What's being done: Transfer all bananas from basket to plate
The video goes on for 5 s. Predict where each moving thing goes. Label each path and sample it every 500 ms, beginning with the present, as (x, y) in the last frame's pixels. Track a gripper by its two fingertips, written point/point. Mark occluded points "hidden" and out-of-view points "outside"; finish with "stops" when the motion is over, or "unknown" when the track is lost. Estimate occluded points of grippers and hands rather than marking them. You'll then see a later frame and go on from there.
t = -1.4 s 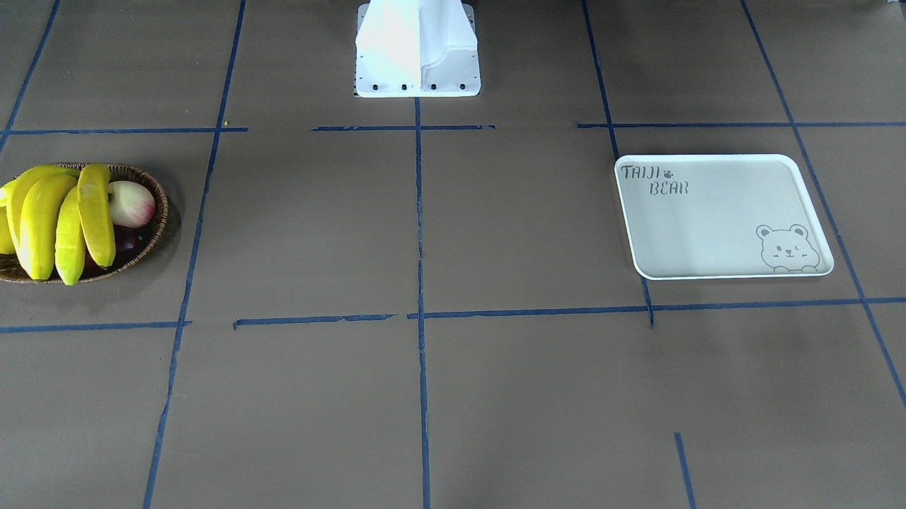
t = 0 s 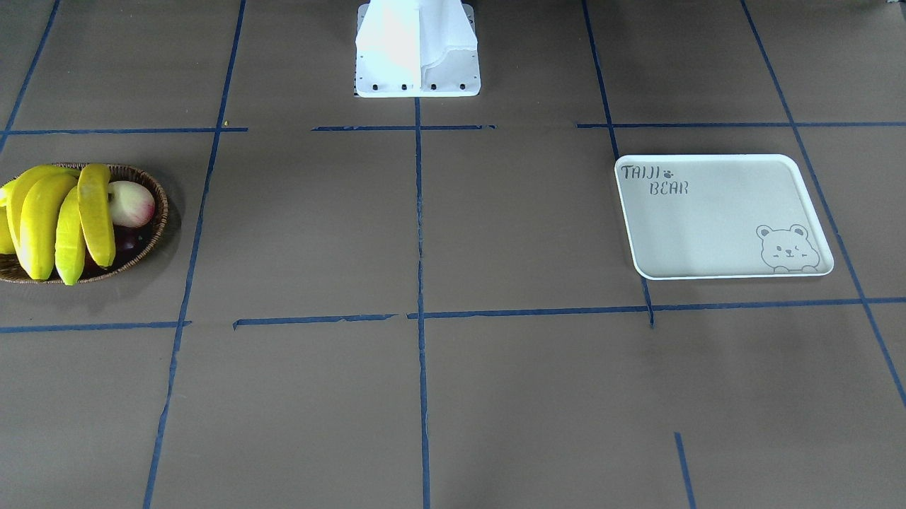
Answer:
dull yellow banana: (95, 215) (95, 215) (95, 215) (95, 215) (95, 215) (95, 215) (95, 215) (95, 215) (96, 215) (96, 215) (78, 200)
robot's left gripper: outside outside outside outside outside outside/(882, 214) (868, 226)/(824, 225) (834, 233)/(793, 233) (825, 234)/(784, 234) (821, 236)/(781, 236) (817, 239)/(777, 239)
robot's right gripper: outside outside outside outside outside (70, 173)/(7, 182) (111, 177)/(51, 187) (123, 179)/(67, 189) (124, 181)/(75, 190) (114, 185)/(86, 190) (91, 167)/(66, 171)

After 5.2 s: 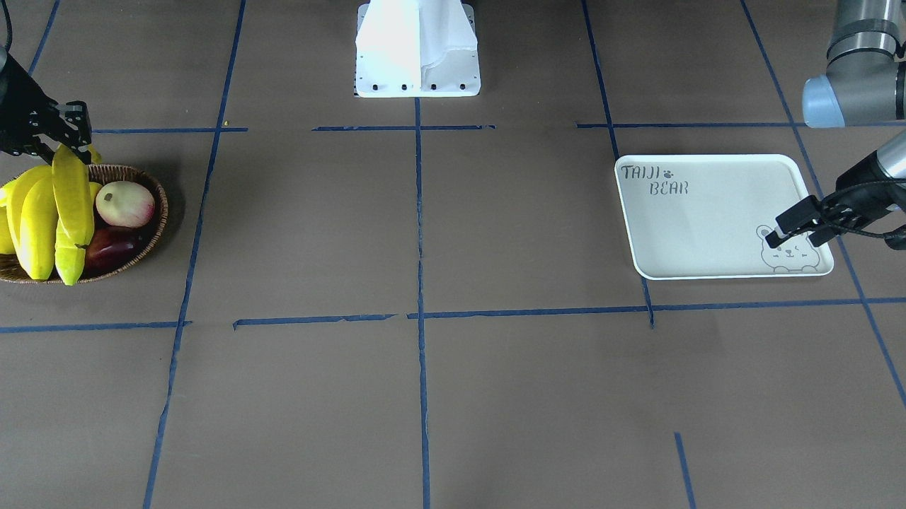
dull yellow banana: (72, 195) (167, 190) (262, 185) (347, 181) (371, 180) (392, 179) (394, 174) (396, 169) (399, 169) (468, 208) (639, 225)
robot's left gripper: (811, 243)/(771, 243) (749, 272)/(710, 276) (623, 272)/(592, 279) (532, 240)/(499, 239) (454, 198)/(415, 190) (415, 182)/(376, 173) (405, 178)/(367, 170) (395, 183)/(374, 179) (394, 185)/(380, 183) (460, 228)/(448, 229) (637, 256)/(626, 259)
robot's right gripper: (89, 161)/(64, 166) (180, 161)/(157, 165) (277, 159)/(258, 166) (365, 146)/(347, 156) (393, 140)/(376, 151) (404, 139)/(387, 150) (408, 133)/(391, 145) (409, 131)/(392, 144) (414, 120)/(384, 143) (397, 105)/(358, 138) (346, 122)/(307, 149)

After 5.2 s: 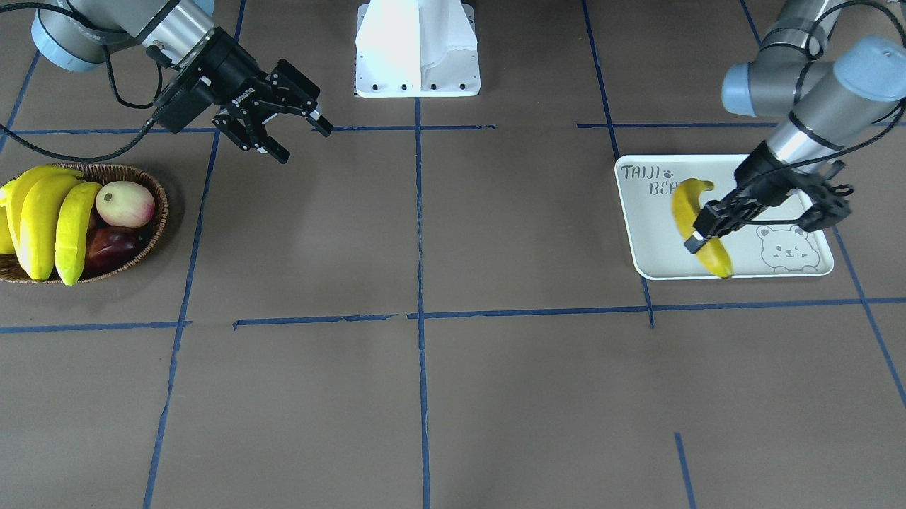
dull yellow banana: (698, 228) (725, 226) (752, 225) (776, 223) stops
robot's left gripper: (691, 249)/(680, 251) (767, 226)/(756, 229) (793, 228)/(780, 234) (805, 225)/(772, 235) (792, 228)/(755, 236) (785, 227)/(748, 233) stops
robot's right gripper: (330, 132)/(291, 157) (301, 151)/(262, 171) (298, 155)/(258, 174) (277, 162)/(237, 179) (151, 180)/(102, 195) (66, 171)/(14, 182) (58, 180)/(12, 186) (68, 183)/(28, 189) (66, 187)/(26, 193) (60, 191)/(38, 194) (52, 187)/(32, 191)

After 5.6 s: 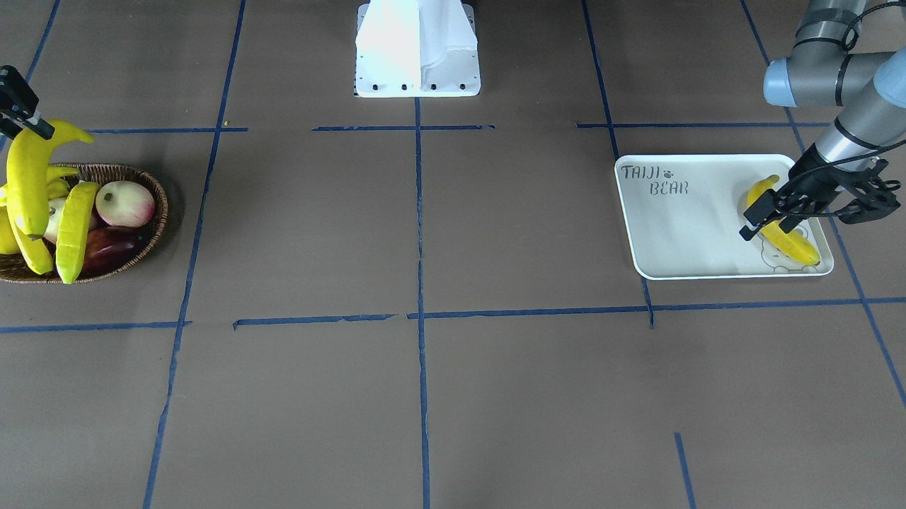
thick yellow banana: (30, 173) (169, 198) (263, 197) (323, 174) (383, 152) (406, 149) (414, 154) (422, 159) (529, 171) (656, 185) (719, 196)
robot's left gripper: (780, 232)/(743, 238) (742, 240)/(707, 246) (632, 244)/(602, 251) (497, 183)/(464, 183) (437, 155)/(399, 149) (411, 149)/(374, 143) (397, 151)/(379, 148) (409, 166)/(394, 164) (511, 225)/(497, 228) (661, 212)/(647, 215) (743, 207)/(727, 211)
robot's right gripper: (52, 137)/(33, 144) (164, 163)/(144, 170) (334, 148)/(315, 155) (403, 109)/(386, 120) (413, 100)/(396, 111) (414, 97)/(397, 108) (415, 93)/(395, 106) (414, 65)/(371, 96) (349, 63)/(307, 90) (259, 113)/(213, 128) (165, 143)/(114, 156)

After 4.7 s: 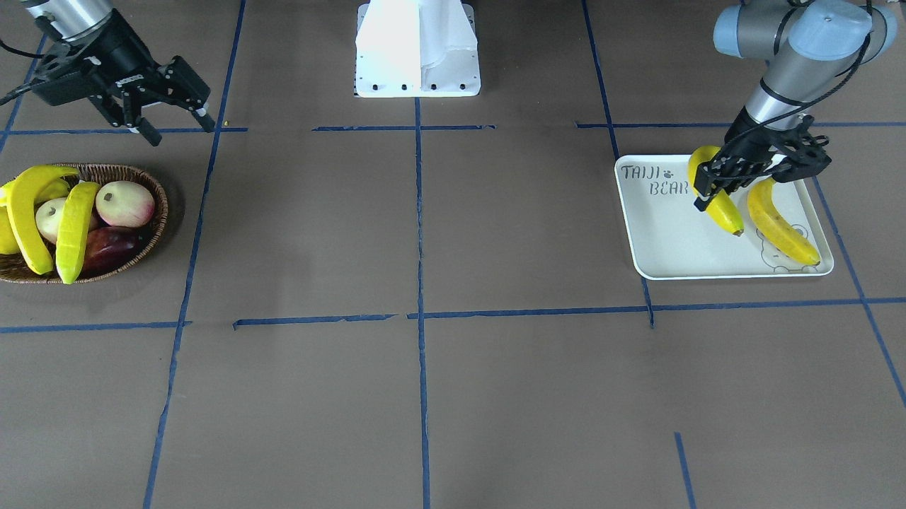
thick yellow banana: (713, 191) (723, 201) (732, 212) (740, 221) stops
curved yellow banana: (24, 215) (24, 215) (24, 215) (24, 215) (24, 215) (24, 215) (24, 215) (22, 214) (21, 214) (28, 214) (49, 216)
robot's left gripper: (708, 206)/(693, 209) (751, 212)/(735, 216) (754, 212)/(725, 219) (738, 215)/(696, 222) (699, 219)/(658, 225) (692, 221)/(651, 228) (691, 222)/(650, 228) (691, 221)/(650, 228) (690, 221)/(649, 227) (689, 219)/(648, 225) (673, 220)/(633, 226)
robot's right gripper: (215, 128)/(166, 142) (132, 158)/(80, 171) (77, 171)/(23, 186) (40, 182)/outside (20, 184)/outside (28, 187)/outside (45, 180)/(6, 185) (50, 182)/(17, 186) (45, 185)/(29, 187) (22, 174)/(6, 177) (24, 164)/(8, 172)

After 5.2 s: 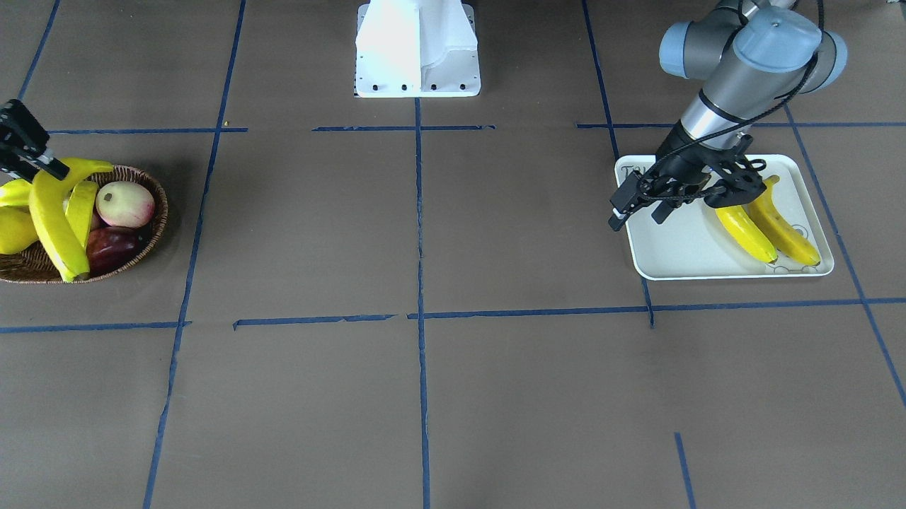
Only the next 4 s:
curved yellow banana: (55, 216) (222, 225) (339, 216) (385, 202) (390, 199) (394, 195) (426, 202) (480, 217) (534, 232)
robot's left gripper: (655, 221)/(616, 227) (570, 210)/(532, 216) (503, 208)/(464, 214) (448, 226)/(406, 234) (424, 217)/(381, 222) (406, 207)/(371, 209) (394, 210)/(379, 211) (410, 220)/(396, 221) (536, 252)/(524, 256)
robot's right gripper: (63, 175)/(47, 184) (243, 196)/(226, 204) (356, 179)/(338, 186) (393, 161)/(375, 169) (399, 156)/(381, 164) (399, 155)/(381, 163) (397, 147)/(376, 158) (396, 117)/(349, 140) (371, 92)/(323, 115)

